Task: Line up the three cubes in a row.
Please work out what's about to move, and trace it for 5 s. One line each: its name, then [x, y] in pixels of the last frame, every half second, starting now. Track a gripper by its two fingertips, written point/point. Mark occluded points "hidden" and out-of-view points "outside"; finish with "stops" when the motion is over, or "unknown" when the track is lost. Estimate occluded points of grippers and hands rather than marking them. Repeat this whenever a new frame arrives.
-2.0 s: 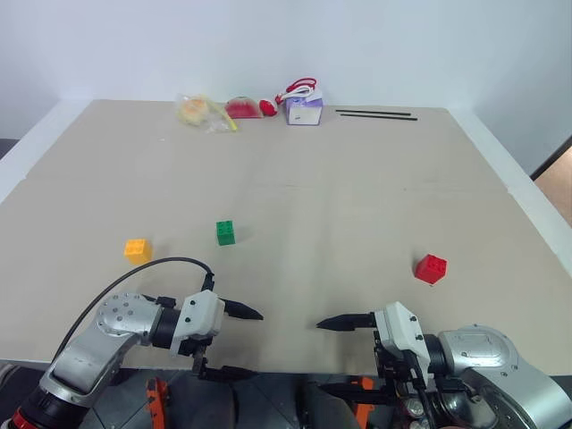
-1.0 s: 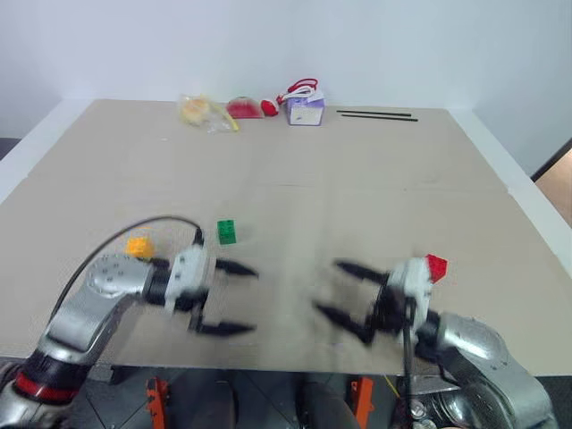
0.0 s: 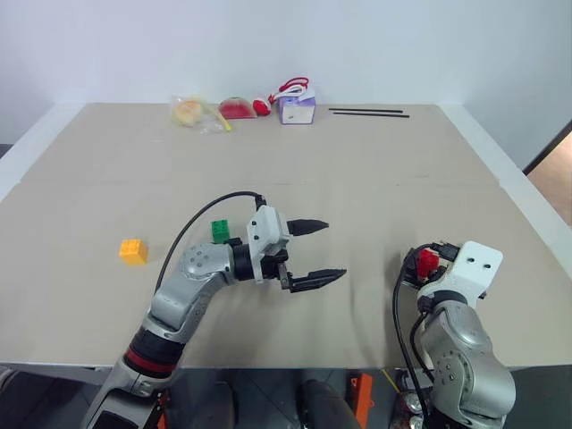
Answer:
red cube: [426, 264] [408, 248] [368, 252] [341, 294] [341, 298] stops
green cube: [221, 231] [221, 231] [221, 231] [221, 231] [221, 231] [221, 231] [221, 231] [221, 231] [221, 231] [252, 249] [273, 282]
left gripper: [329, 225]/[347, 271] [320, 229]/[336, 274] [296, 240]/[307, 286] [277, 256]/[280, 305] [268, 244]/[283, 285] [222, 201]/[261, 213] [204, 221]/[242, 223] [206, 227]/[245, 229] [212, 228]/[231, 227] [245, 240]/[264, 255] [274, 269]/[280, 291]
right gripper: [436, 252]/[411, 249] [416, 241]/[394, 242] [370, 243]/[355, 258] [334, 281]/[334, 308] [324, 271]/[327, 305] [310, 214]/[305, 255] [307, 203]/[300, 243] [305, 201]/[298, 240] [305, 203]/[299, 242] [317, 214]/[314, 258] [336, 242]/[333, 289]

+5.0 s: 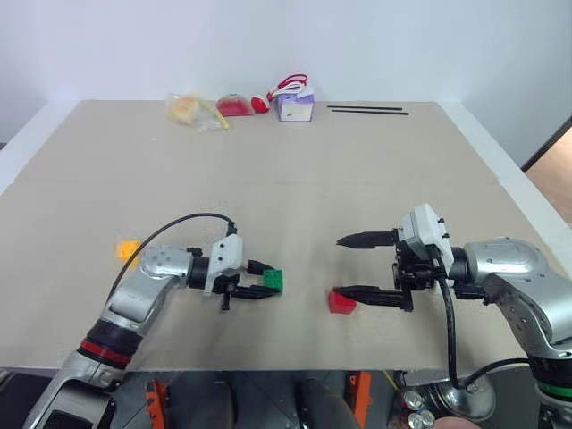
green cube: [273, 282] [290, 295] stops
left gripper: [274, 269]/[280, 291] [291, 282]/[297, 305] [263, 231]/[283, 250] [226, 164]/[264, 179] [118, 211]/[168, 209] [114, 241]/[161, 240] [106, 242]/[153, 240] [111, 242]/[157, 240] [116, 242]/[160, 240] [114, 246]/[157, 244] [121, 241]/[159, 240]
right gripper: [336, 242]/[333, 289] [340, 245]/[336, 291] [334, 226]/[329, 271] [329, 200]/[321, 246] [290, 198]/[285, 246] [286, 202]/[281, 249] stops

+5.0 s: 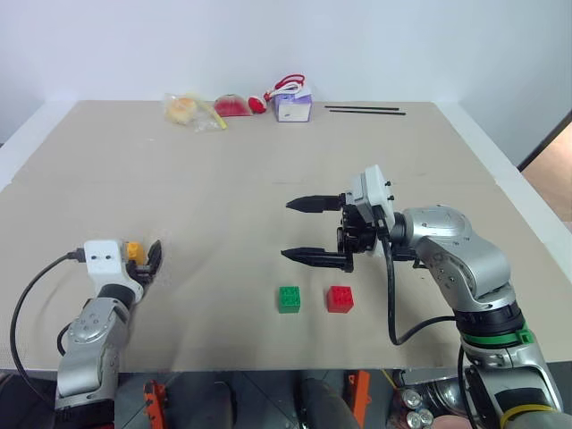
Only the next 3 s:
yellow cube: [132, 255] [189, 250] [231, 286] [225, 302] stops
left gripper: [121, 241]/[159, 240] [191, 238]/[212, 243] [252, 280]/[253, 299] [247, 297]/[246, 317] [250, 293]/[250, 316] [251, 275]/[252, 313] [250, 240]/[256, 283]
right gripper: [286, 206]/[281, 252] [313, 197]/[307, 243] [336, 221]/[329, 270] [341, 235]/[335, 285] stops

